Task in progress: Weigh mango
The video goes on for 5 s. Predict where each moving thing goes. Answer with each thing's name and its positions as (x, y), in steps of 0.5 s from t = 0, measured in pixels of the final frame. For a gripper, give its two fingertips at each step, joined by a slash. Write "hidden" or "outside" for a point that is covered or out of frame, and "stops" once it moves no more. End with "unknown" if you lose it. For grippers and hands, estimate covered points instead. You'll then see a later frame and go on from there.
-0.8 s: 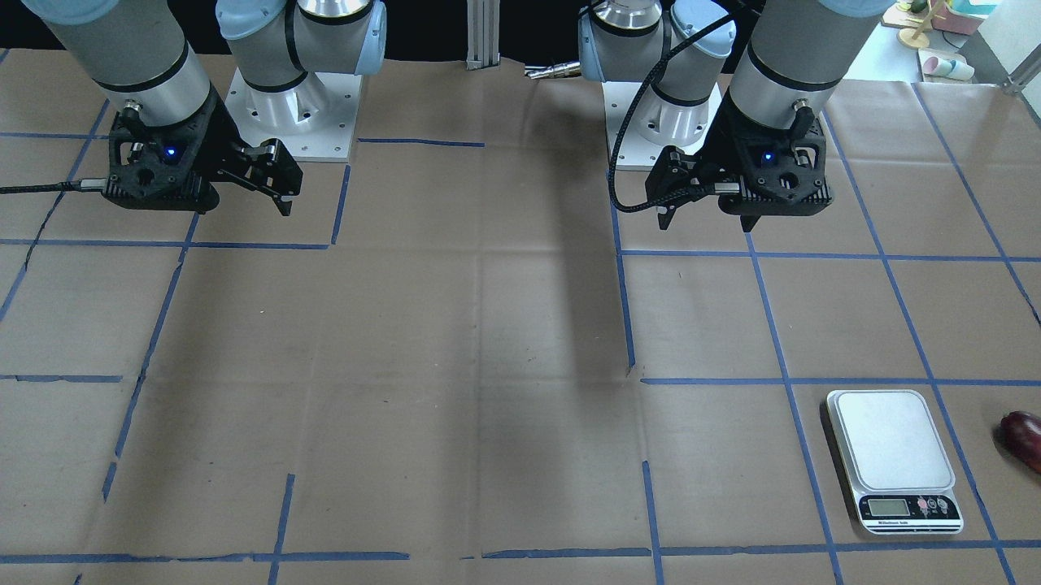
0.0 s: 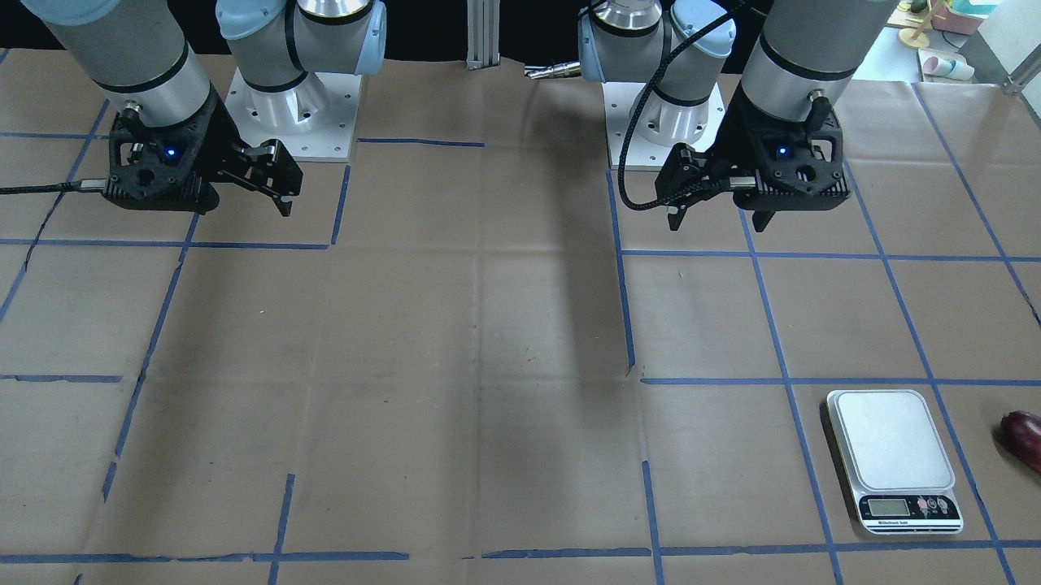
red-yellow mango: (1030, 444) (1030, 444) (1030, 444) (1030, 444) (1030, 444) (1030, 444) (1030, 442) (1037, 430) (1022, 413) (986, 418) (942, 440)
robot's left gripper: (753, 227)/(676, 226) (880, 239)/(806, 243) outside/(980, 280) outside outside outside/(1038, 449) outside/(1009, 464) outside/(1026, 462) outside (965, 423)/(924, 429) (922, 452)/(882, 458)

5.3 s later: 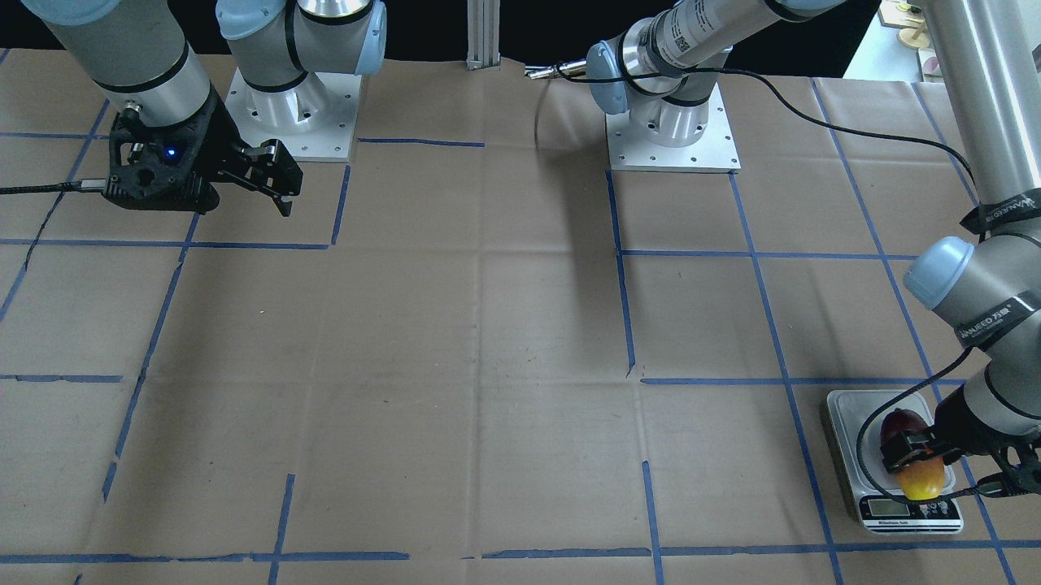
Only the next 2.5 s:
robot's left gripper: (937, 461)/(889, 468) (975, 414)/(912, 425) (892, 300)/(824, 313) (762, 247)/(689, 257) (736, 231)/(663, 238) (738, 231)/(663, 232)

